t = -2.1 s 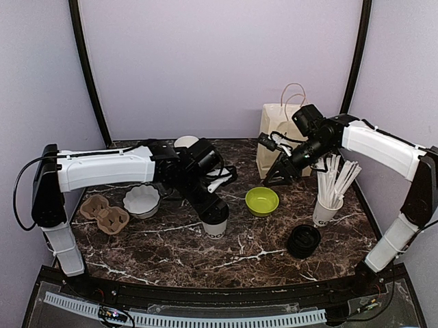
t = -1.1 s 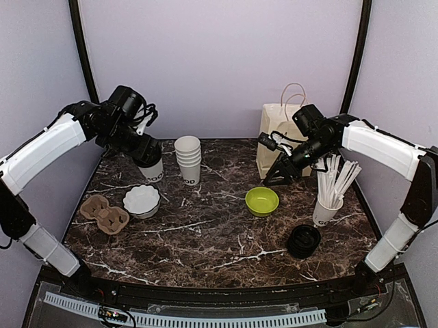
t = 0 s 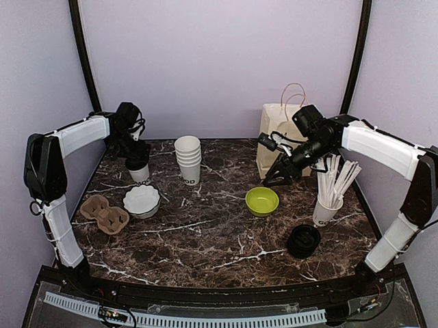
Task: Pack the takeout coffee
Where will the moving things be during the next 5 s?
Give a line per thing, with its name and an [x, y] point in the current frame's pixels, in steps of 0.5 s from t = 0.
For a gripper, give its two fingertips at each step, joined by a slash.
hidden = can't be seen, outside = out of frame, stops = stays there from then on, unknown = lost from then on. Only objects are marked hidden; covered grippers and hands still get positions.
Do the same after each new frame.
single white paper cup: [188, 152] [188, 152] [188, 152] [188, 152] [188, 152] [186, 152] [179, 147] [178, 120] [190, 203] [202, 221] [205, 223]
robot's left gripper: [126, 156]/[147, 160] [161, 126]/[177, 135] [184, 137]/[195, 145] [193, 142]/[201, 148] [194, 149]/[198, 152] [193, 146]/[194, 146] [189, 145]/[189, 145] [183, 115]/[184, 115] [197, 200]/[197, 201] [209, 217]/[209, 218] [210, 220]/[212, 222]
robot's right gripper: [265, 184]/[268, 177] [263, 185]/[267, 178] [264, 187]/[267, 180] [264, 189]/[267, 182] [265, 190]/[268, 184] [265, 190]/[268, 184] [265, 190]/[267, 184] [267, 192]/[269, 184] [283, 222]/[279, 209] [306, 257]/[300, 241] [310, 257]/[305, 243]

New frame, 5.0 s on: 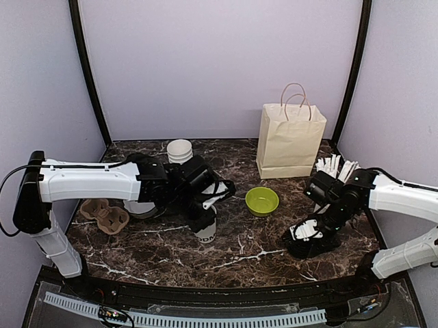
black plastic cup lid: [305, 237] [305, 237] [305, 237] [293, 224] [243, 172] [235, 156] [227, 140] [227, 136] [226, 135] [225, 138] [222, 144]
robot's left gripper: [210, 220]/[212, 223] [208, 217]/[216, 229] [208, 210]/[217, 222] [206, 186]/[220, 202] [189, 152]/[208, 184] [196, 139]/[217, 171] [210, 141]/[233, 171] [211, 134]/[237, 161] [209, 130]/[236, 153] [212, 130]/[238, 153] [217, 135]/[237, 156]
robot's right gripper: [310, 256]/[305, 242] [310, 253]/[307, 243] [309, 251]/[308, 247] [299, 238]/[298, 236] [252, 186]/[250, 184] [242, 157]/[240, 156] [237, 150]/[235, 149] [237, 147]/[234, 146] [237, 146]/[234, 145] [235, 148]/[233, 146] [249, 147]/[240, 140]

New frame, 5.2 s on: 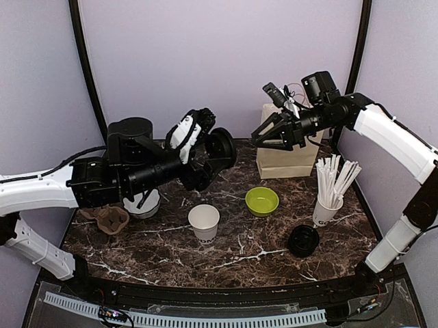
black plastic cup lid: [221, 148] [200, 201] [200, 204] [200, 210] [203, 208] [203, 214] stops
robot's left gripper: [209, 138]/[229, 160] [183, 190]/[198, 210] [193, 193]/[207, 210] [193, 198]/[207, 215] [197, 197]/[210, 213] [196, 202]/[210, 218] [196, 203]/[214, 223] [180, 190]/[200, 210] [180, 201]/[194, 202] [188, 206]/[198, 207] [191, 209]/[199, 209]
robot's right gripper: [257, 145]/[253, 138] [247, 168]/[249, 164] [240, 180]/[242, 175] [241, 179]/[244, 175] [241, 179]/[244, 174] [241, 181]/[244, 176] [241, 181]/[244, 176] [241, 195]/[244, 192] [231, 218]/[234, 219] [224, 215]/[227, 218] [221, 215]/[223, 218]

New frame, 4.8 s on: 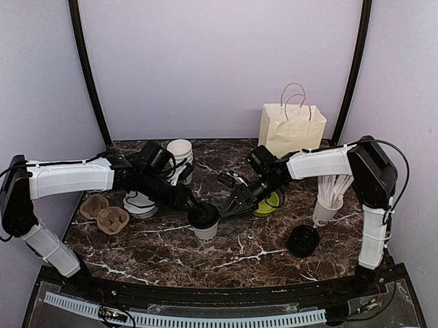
single white paper cup: [204, 223] [204, 224] [203, 225] [202, 225] [201, 226] [201, 226] [201, 225] [199, 222] [196, 223] stops
black plastic cup lid: [203, 215] [203, 215] [203, 215] [201, 215] [201, 217] [201, 217] [199, 216] [198, 213] [195, 215] stops
robot's left gripper: [190, 209]/[198, 209] [191, 209]/[199, 209] [191, 210]/[199, 210] [189, 212]/[197, 212] [186, 215]/[196, 215] [187, 214]/[197, 214] [188, 214]/[197, 213] [187, 213]/[196, 212] [178, 214]/[195, 213] [166, 201]/[190, 202] [174, 204]/[190, 204]
robot's right gripper: [222, 215]/[225, 219] [218, 216]/[220, 220] [218, 219]/[220, 222] [214, 210]/[216, 211] [221, 209]/[225, 209] [214, 227]/[218, 229] [208, 230]/[213, 233] [208, 227]/[213, 230] [208, 218]/[213, 219] [209, 208]/[215, 205] [203, 224]/[212, 221]

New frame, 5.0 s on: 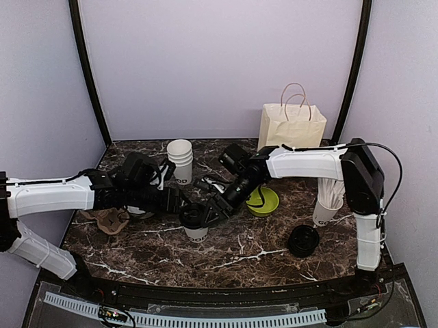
single white paper cup: [195, 223] [195, 223] [194, 223] [192, 222] [192, 222] [191, 222] [191, 222] [195, 215] [218, 192] [267, 165] [288, 173]
black plastic cup lid: [194, 215] [193, 215] [192, 215] [190, 214] [190, 214] [190, 214] [189, 213] [193, 206] [217, 180] [269, 153] [290, 163]
robot's left gripper: [176, 205]/[191, 205] [179, 212]/[188, 211] [175, 213]/[187, 211] [162, 182]/[179, 182] [144, 173]/[163, 173] [139, 178]/[158, 178] [139, 183]/[159, 183] [140, 184]/[159, 184] [142, 185]/[161, 185] [148, 186]/[168, 186] [155, 186]/[174, 187]
robot's right gripper: [203, 226]/[212, 222] [200, 227]/[211, 223] [201, 225]/[210, 221] [209, 212]/[215, 200] [191, 210]/[194, 185] [193, 224]/[196, 202] [191, 224]/[195, 202] [190, 221]/[193, 203] [216, 178]/[223, 163] [267, 155]/[277, 147] [289, 167]/[301, 160]

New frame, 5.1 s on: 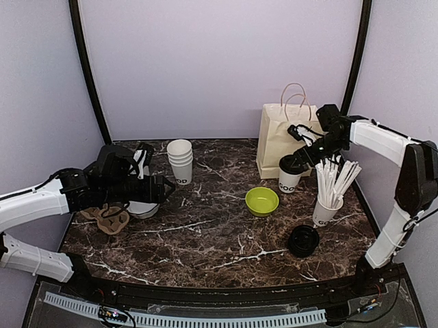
cream paper bag with handles: [289, 140] [289, 140] [289, 140] [289, 140] [289, 140] [285, 139] [274, 135] [257, 128] [247, 150] [225, 173] [209, 172]
robot's left gripper: [155, 186]/[174, 187] [156, 186]/[175, 187] [157, 187]/[177, 188] [160, 187]/[178, 188] [165, 186]/[181, 187] [165, 184]/[181, 186] [156, 179]/[172, 180] [152, 177]/[168, 178] [116, 155]/[135, 151] [106, 155]/[125, 151] [103, 154]/[123, 151]
robot's right gripper: [289, 168]/[301, 160] [287, 170]/[300, 163] [288, 168]/[302, 159] [298, 135]/[312, 126] [297, 110]/[311, 104] [293, 103]/[293, 103] [273, 94]/[273, 94] [258, 75]/[258, 75] [238, 85]/[238, 84] [214, 104]/[214, 103] [198, 134]/[198, 133]

